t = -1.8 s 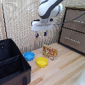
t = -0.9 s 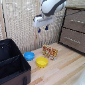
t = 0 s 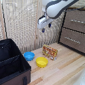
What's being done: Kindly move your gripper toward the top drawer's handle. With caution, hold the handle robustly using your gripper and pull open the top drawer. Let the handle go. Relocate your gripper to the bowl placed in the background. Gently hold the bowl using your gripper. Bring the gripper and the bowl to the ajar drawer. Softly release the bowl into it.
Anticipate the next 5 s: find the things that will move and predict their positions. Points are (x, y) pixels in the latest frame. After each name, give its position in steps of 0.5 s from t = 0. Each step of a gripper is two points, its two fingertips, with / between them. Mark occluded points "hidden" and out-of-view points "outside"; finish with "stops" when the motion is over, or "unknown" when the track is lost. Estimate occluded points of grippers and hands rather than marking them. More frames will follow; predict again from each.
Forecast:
gripper: (49, 27)/(44, 31) (50, 26)/(46, 31) (52, 26)/(49, 31) (55, 26)/(51, 32) (56, 25)/(53, 32) (60, 24)/(58, 31) (68, 20)/(65, 27) (76, 15)/(73, 23) (82, 16)/(78, 24) (82, 20)/(80, 25) (81, 21)/(80, 22)

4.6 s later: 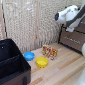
brown fabric drawer with silver handle: (75, 21) (74, 22) (72, 23) (71, 24) stops
gripper: (82, 20)/(80, 25) (80, 22)/(79, 23) (72, 25)/(72, 26) (69, 27)/(68, 29) (65, 22)/(62, 30) (58, 23)/(55, 31) (51, 25)/(48, 33) (45, 28)/(41, 35) (42, 32)/(38, 38) (40, 35)/(36, 40) (41, 36)/(35, 40)

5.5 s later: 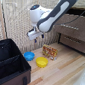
blue plastic bowl: (29, 56) (29, 56) (29, 56) (29, 56) (29, 56) (29, 56) (29, 56) (29, 56) (27, 54) (27, 46) (29, 36)
gripper: (43, 38)/(36, 41) (41, 42)/(34, 45) (37, 43)/(30, 45) (35, 46)/(28, 48) (36, 50)/(29, 52) (37, 53)/(30, 55) (37, 54)/(31, 57) (36, 56)/(33, 57) (32, 52)/(32, 52) (31, 46)/(31, 46) (35, 36)/(35, 36)

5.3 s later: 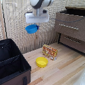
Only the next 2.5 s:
blue plastic bowl: (31, 29) (36, 17) (43, 6) (51, 0) (59, 0) (70, 1)
gripper: (38, 29)/(37, 29) (42, 17)/(42, 17) (49, 6)/(49, 6) outside outside (77, 1)/(77, 1)

